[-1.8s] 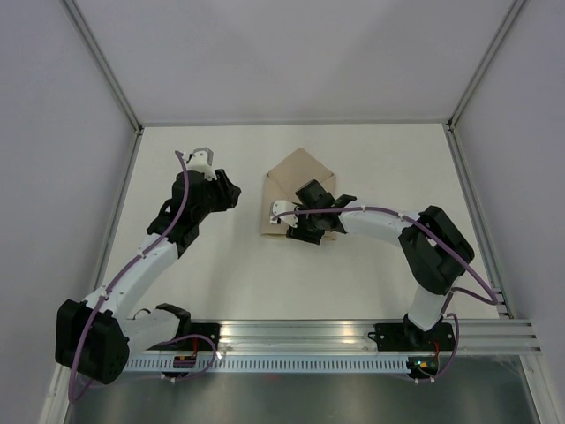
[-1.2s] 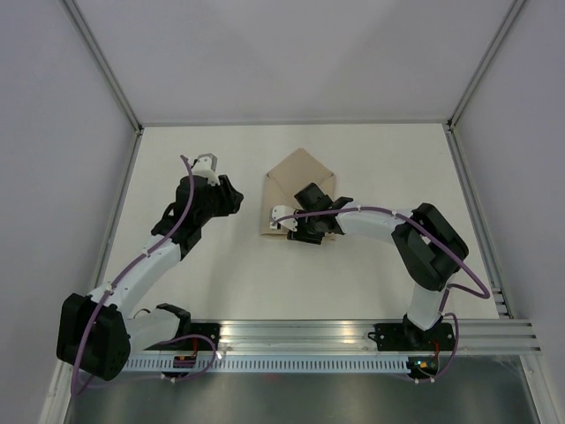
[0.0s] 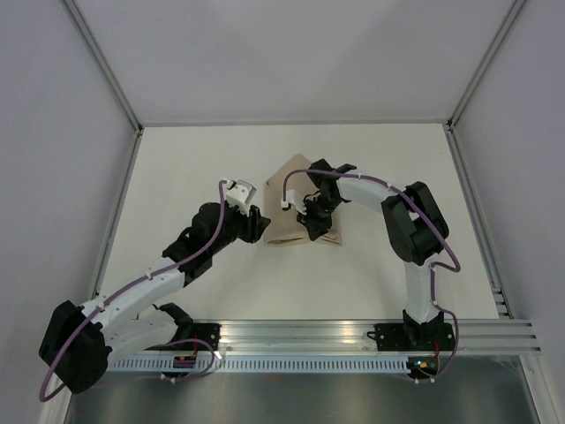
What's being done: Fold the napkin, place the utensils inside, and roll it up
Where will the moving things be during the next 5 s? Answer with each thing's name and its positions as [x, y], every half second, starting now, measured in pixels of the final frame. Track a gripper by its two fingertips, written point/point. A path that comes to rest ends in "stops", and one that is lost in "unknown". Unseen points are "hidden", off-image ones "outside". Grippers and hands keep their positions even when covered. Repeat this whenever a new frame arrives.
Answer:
beige cloth napkin: [302, 205] [306, 210] [306, 210] [306, 210] [306, 211] [305, 214] [306, 216] [307, 216] [305, 217] stops
robot's left gripper: [259, 213]/[269, 219] [280, 235]/[289, 246] [302, 237]/[309, 251] [305, 240]/[311, 254] [308, 244]/[309, 246] [312, 246]/[313, 248] [313, 248]/[314, 250] [312, 246]/[312, 247] [308, 248]/[308, 248] stops
robot's right gripper: [312, 238]/[312, 236] [316, 245]/[315, 243] [316, 246]/[316, 244] [316, 246]/[316, 244] [317, 247]/[317, 245] [319, 250]/[320, 242] [330, 226]/[333, 217] [343, 229]/[346, 217] [327, 258]/[326, 239] [315, 263]/[312, 245] [309, 253]/[307, 241]

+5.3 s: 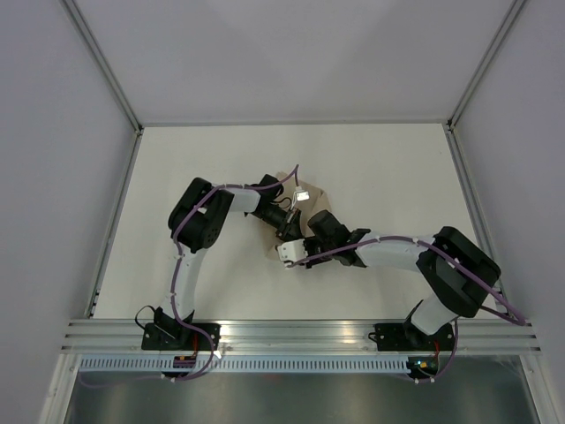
beige cloth napkin: [297, 216] [294, 218] [297, 221] [299, 224] [299, 225] [299, 225] [299, 224] [303, 226] [310, 228] [319, 229] [316, 229]
robot's left gripper: [306, 251]/[306, 251] [298, 227]/[302, 230] [261, 169]/[271, 173] [276, 204]/[286, 213] [295, 245]/[301, 257] [297, 250]/[303, 262] [303, 254]/[303, 256] [308, 255]/[308, 256] [315, 255]/[316, 255] [324, 257]/[325, 257] [322, 260]/[322, 260]
robot's right gripper: [308, 252]/[307, 247] [308, 253]/[307, 249] [302, 254]/[302, 251] [303, 257]/[303, 255] [304, 259]/[304, 258] [304, 259]/[304, 258] [307, 257]/[307, 256] [311, 251]/[313, 247] [342, 218]/[344, 211] [357, 247]/[361, 228] [339, 265]/[338, 245]

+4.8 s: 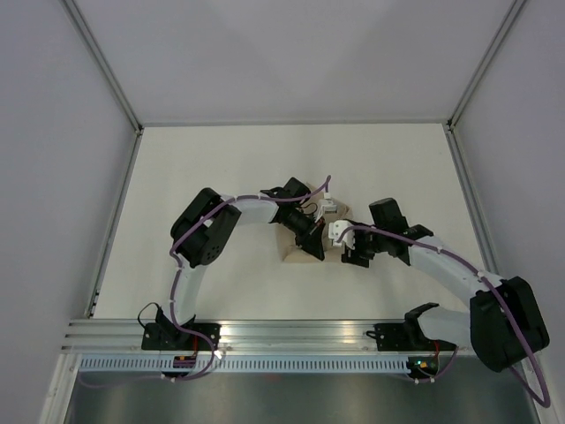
robot's left gripper: [323, 258]/[323, 259] [321, 261]/[321, 261] [314, 251]/[317, 255] [281, 199]/[290, 204] [274, 206]/[284, 212] [304, 234]/[313, 249] [313, 240]/[320, 258] [319, 246]/[322, 255] [326, 248]/[327, 251] stops
robot's right gripper: [344, 259]/[345, 238] [336, 263]/[335, 248] [333, 257]/[332, 252] [326, 256]/[326, 253] [321, 256]/[322, 254] [324, 259]/[325, 258] [328, 259]/[329, 258] [329, 257]/[330, 256] [330, 251]/[333, 249] [343, 224]/[346, 217] [353, 246]/[357, 228]

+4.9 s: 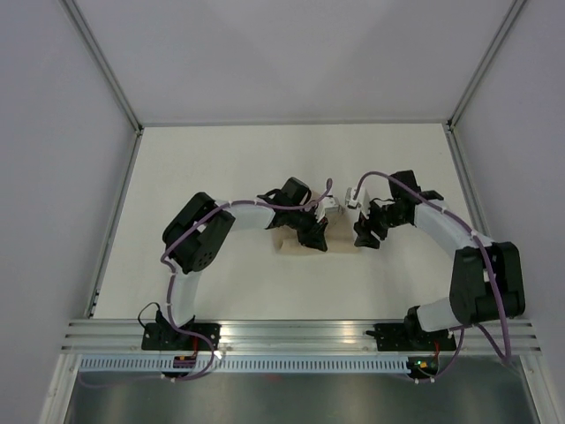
beige cloth napkin: [315, 229] [310, 230] [308, 230] [309, 225] [315, 220] [325, 223] [322, 223] [323, 223] stops
robot's left gripper: [325, 247]/[326, 250] [321, 254]/[321, 256] [316, 251]/[318, 255] [296, 209]/[304, 216] [285, 201]/[295, 208] [310, 221]/[318, 234] [324, 239]/[328, 255] [335, 239]/[337, 246] [338, 241]/[338, 241] stops
robot's right gripper: [354, 244]/[358, 226] [340, 263]/[340, 241] [334, 253]/[334, 249] [331, 250]/[331, 246] [341, 244]/[341, 242] [347, 247]/[348, 246] [348, 247]/[349, 247] [348, 247]/[349, 246] [347, 243]/[349, 238] [365, 219]/[371, 210] [354, 252]/[358, 232]

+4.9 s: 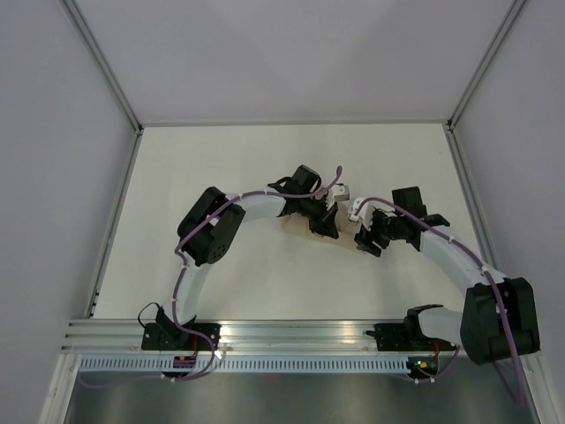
beige cloth napkin: [326, 226] [320, 230] [313, 231] [314, 230] [315, 229] [323, 230] [322, 231] [322, 231] [324, 231] [326, 235] [327, 238]
robot's left gripper: [337, 238]/[337, 238] [332, 246]/[332, 246] [330, 247]/[330, 248] [321, 230]/[323, 235] [291, 191]/[300, 198] [314, 228]/[322, 240] [325, 230]/[332, 252] [337, 239]/[339, 256] [341, 248]/[341, 253] stops
robot's right gripper: [357, 247]/[362, 227] [344, 259]/[346, 239] [342, 257]/[342, 249] [341, 251]/[342, 245] [343, 249]/[344, 246] [346, 254]/[347, 252] [349, 259]/[350, 258] [349, 259]/[350, 258] [351, 257]/[352, 256] [349, 244]/[353, 238] [372, 220]/[380, 211]

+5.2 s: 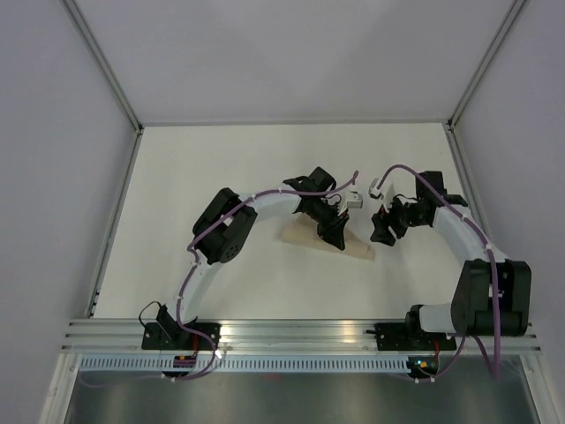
beige cloth napkin: [327, 238] [316, 241] [315, 241] [313, 241] [319, 240] [326, 243] [323, 243] [324, 243] [329, 243] [334, 244] [335, 243]
robot's left gripper: [343, 247]/[343, 250] [339, 254]/[339, 256] [339, 255]/[339, 256] [332, 238]/[334, 242] [306, 207]/[311, 213] [318, 231]/[324, 242] [331, 246]/[334, 259] [334, 249]/[335, 253] [338, 249]/[338, 253] [340, 249]/[340, 252] [339, 245]/[340, 248]
robot's right gripper: [370, 238]/[378, 223] [350, 260]/[354, 239] [344, 265]/[345, 250] [344, 258]/[345, 252] [346, 254]/[347, 249] [348, 254]/[348, 251] [350, 257]/[350, 255] [350, 257]/[350, 255] [352, 258]/[353, 252] [358, 233]/[361, 222] [373, 234]/[380, 218]

